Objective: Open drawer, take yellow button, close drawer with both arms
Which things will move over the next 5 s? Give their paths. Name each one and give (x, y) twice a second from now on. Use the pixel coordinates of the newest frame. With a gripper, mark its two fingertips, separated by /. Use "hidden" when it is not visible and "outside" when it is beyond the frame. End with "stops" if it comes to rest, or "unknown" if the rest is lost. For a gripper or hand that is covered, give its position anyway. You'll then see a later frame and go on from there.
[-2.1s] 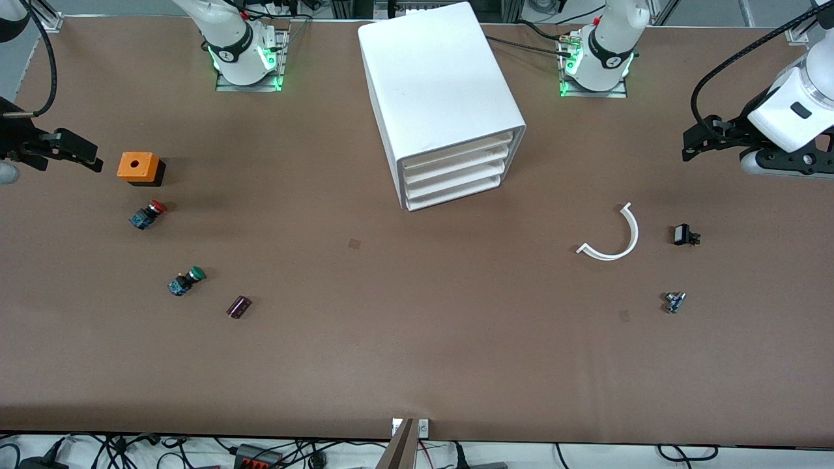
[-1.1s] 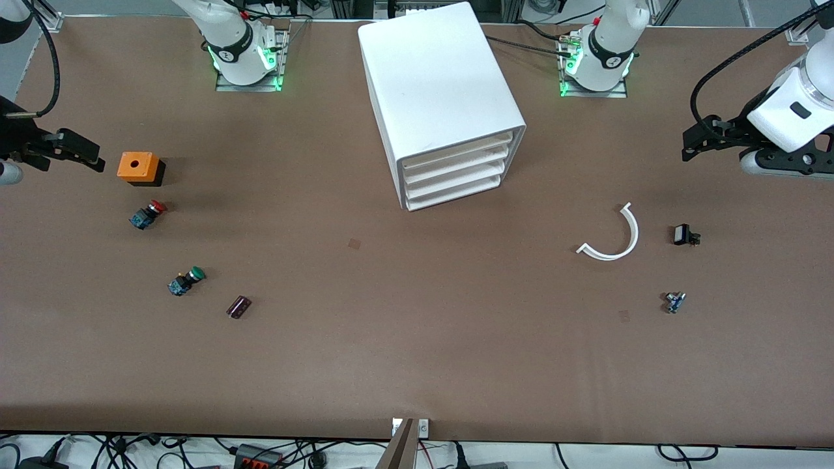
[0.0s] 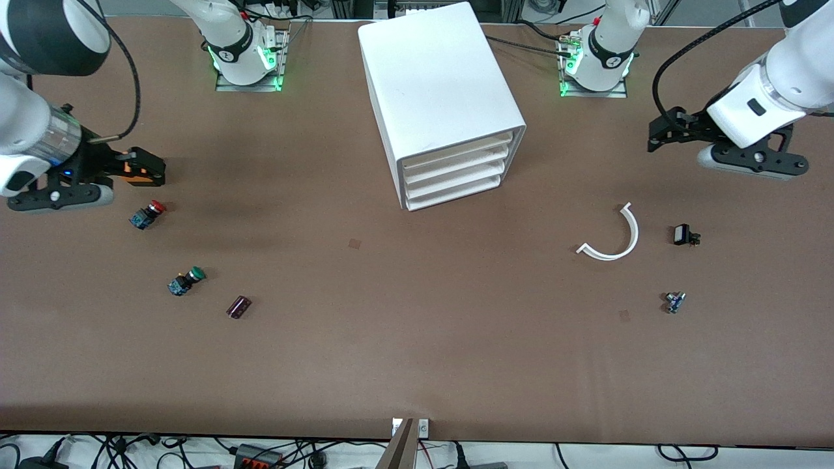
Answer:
white top drawer: (439, 94) (439, 94) (439, 94) (439, 94) (439, 94) (439, 94) (440, 96) (444, 109) (453, 135) (459, 152) (464, 162)
yellow push button: hidden hidden hidden hidden hidden hidden hidden hidden (456, 167) (459, 174) (464, 184)
robot's left gripper: (651, 148)/(701, 156) (578, 140)/(615, 154) (517, 151)/(534, 175) (488, 166)/(492, 188) (476, 150)/(475, 168) (472, 141)/(470, 155) (470, 143)/(469, 147) (477, 162)/(476, 166) (484, 187)/(483, 190) (494, 205)/(493, 208) (502, 215)/(502, 224)
robot's right gripper: (111, 185)/(159, 180) (159, 198)/(205, 187) (189, 212)/(233, 199) (216, 213)/(258, 199) (231, 218)/(271, 204) (245, 227)/(285, 210) (253, 232)/(294, 214) (261, 233)/(303, 215) (278, 238)/(319, 218) (298, 236)/(340, 217) (303, 235)/(345, 216)

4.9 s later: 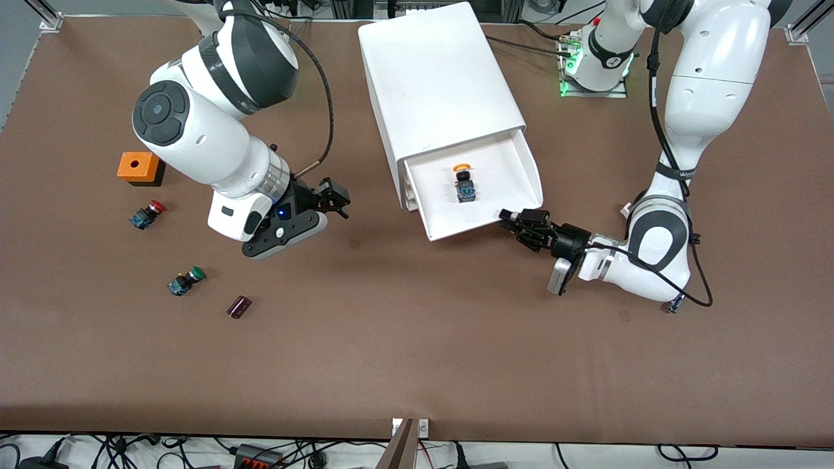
yellow push button: (464, 184) (464, 184) (464, 184) (464, 184) (464, 184) (464, 184) (464, 184) (464, 184) (443, 191) (352, 227) (275, 247)
robot's left gripper: (500, 214)/(499, 220) (516, 213)/(521, 229) (541, 212)/(561, 225) (575, 216)/(614, 223) (608, 229)/(653, 234) (603, 230)/(648, 235) (603, 230)/(648, 235) (602, 231)/(647, 235) (600, 231)/(645, 233) (540, 245)/(585, 243) (495, 255)/(534, 248)
robot's right gripper: (302, 236)/(343, 216) (325, 225)/(368, 207) (364, 208)/(408, 191) (412, 188)/(455, 173) (440, 184)/(481, 171) (442, 192)/(479, 181) (450, 192)/(478, 185) (457, 192)/(473, 188) (440, 193)/(459, 190) (343, 232)/(362, 231) (262, 254)/(279, 251)

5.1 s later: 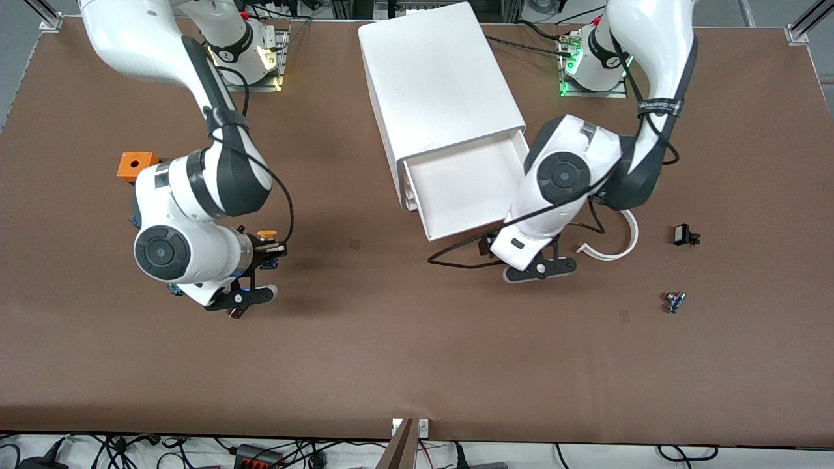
white top drawer: (464, 162) (463, 160) (453, 135) (445, 113) (441, 99) stops
robot's left gripper: (491, 252)/(530, 246) (471, 234)/(509, 226) (465, 210)/(503, 203) (459, 190)/(496, 184) (450, 175)/(486, 168) (446, 165)/(482, 158) (453, 173)/(490, 166) (537, 205)/(583, 203) (653, 216)/(707, 223) (725, 180)/(781, 189) (717, 171)/(772, 176)
robot's right gripper: (260, 255)/(277, 252) (263, 261)/(278, 257) (267, 262)/(280, 257) (254, 269)/(281, 258) (225, 260)/(263, 248) (170, 239)/(214, 229) (138, 231)/(183, 224) (92, 227)/(143, 224) (39, 216)/(91, 218) (23, 204)/(77, 205) (43, 176)/(94, 177)

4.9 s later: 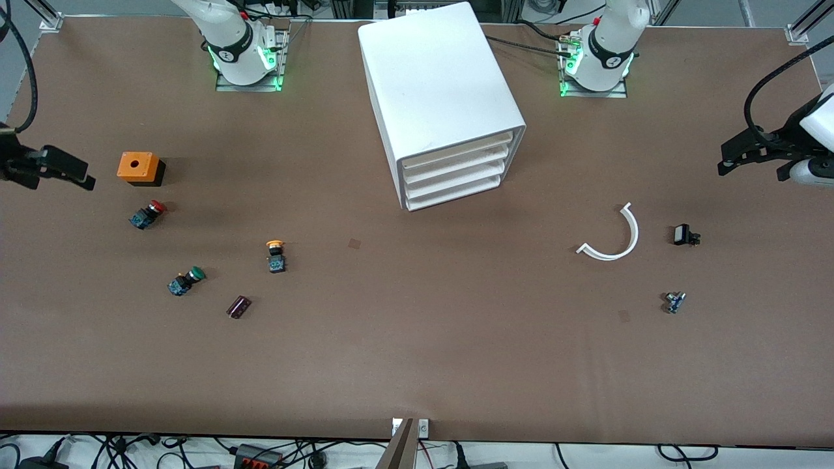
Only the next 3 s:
robot's right gripper: (40, 183)/(92, 184) (46, 165)/(97, 167) stops

